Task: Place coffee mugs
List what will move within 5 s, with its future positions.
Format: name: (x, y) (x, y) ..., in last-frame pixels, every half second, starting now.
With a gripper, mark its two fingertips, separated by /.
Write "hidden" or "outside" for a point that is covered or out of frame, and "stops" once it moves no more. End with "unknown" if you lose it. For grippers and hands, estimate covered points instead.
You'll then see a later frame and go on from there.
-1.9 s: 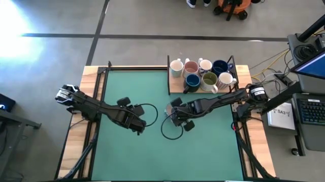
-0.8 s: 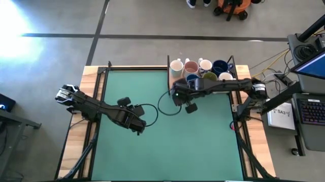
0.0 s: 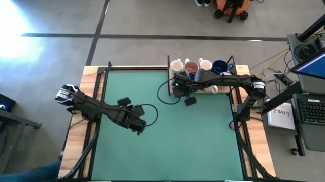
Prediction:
robot's left gripper: (135, 110)/(136, 113) (135, 110)/(136, 113) (135, 110)/(136, 113) (135, 110)/(137, 113) (135, 111)/(137, 113) (135, 111)/(137, 113) (135, 110)/(136, 113) (133, 108)/(134, 111) (131, 107)/(132, 109) (130, 103)/(131, 106) (127, 96)/(129, 99)
robot's right gripper: (181, 90)/(181, 90) (181, 89)/(181, 88) (181, 88)/(180, 88) (180, 88)/(180, 87) (180, 88)/(179, 86) (178, 87)/(178, 85) (181, 85)/(181, 83) (188, 98)/(188, 97) (194, 110)/(195, 108) (196, 111)/(197, 110) (198, 110)/(198, 108)

